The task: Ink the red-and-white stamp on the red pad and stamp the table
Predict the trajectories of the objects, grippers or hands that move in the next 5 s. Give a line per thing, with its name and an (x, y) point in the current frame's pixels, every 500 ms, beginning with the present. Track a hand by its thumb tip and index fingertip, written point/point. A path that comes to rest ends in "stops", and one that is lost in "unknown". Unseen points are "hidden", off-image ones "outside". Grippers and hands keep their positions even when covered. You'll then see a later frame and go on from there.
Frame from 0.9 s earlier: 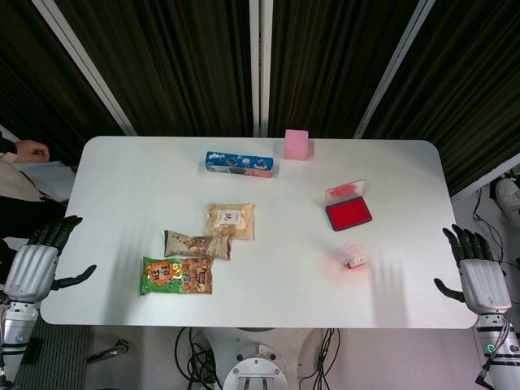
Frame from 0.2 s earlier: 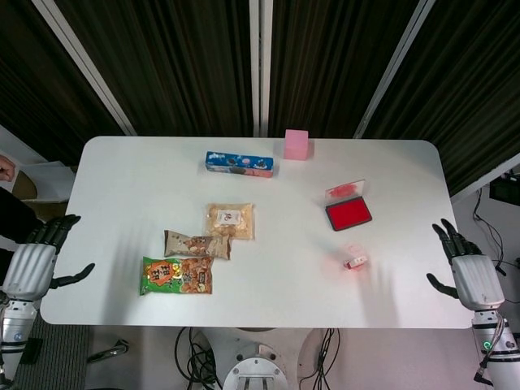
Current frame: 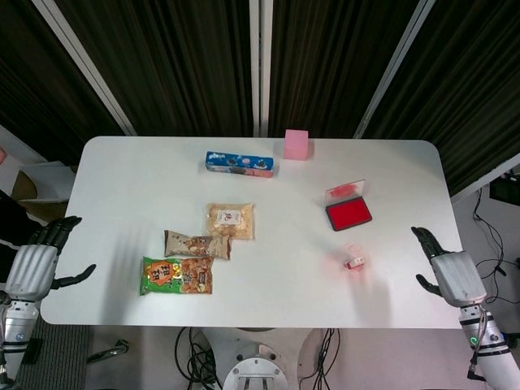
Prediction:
red-and-white stamp: (355, 262) (355, 262) (355, 262) (355, 262) (355, 262) (357, 254) (363, 224) (356, 212) (354, 211) (356, 206) (361, 241)
right robot hand: (417, 275)/(412, 228) (373, 274)/(355, 238) (363, 269)/(352, 247) (360, 267)/(352, 254) (358, 266)/(352, 256) (359, 258)/(354, 249) (364, 229)/(361, 218) (357, 218)/(352, 206) (355, 217)/(350, 206) (356, 212)/(351, 201) (361, 246)/(356, 235)

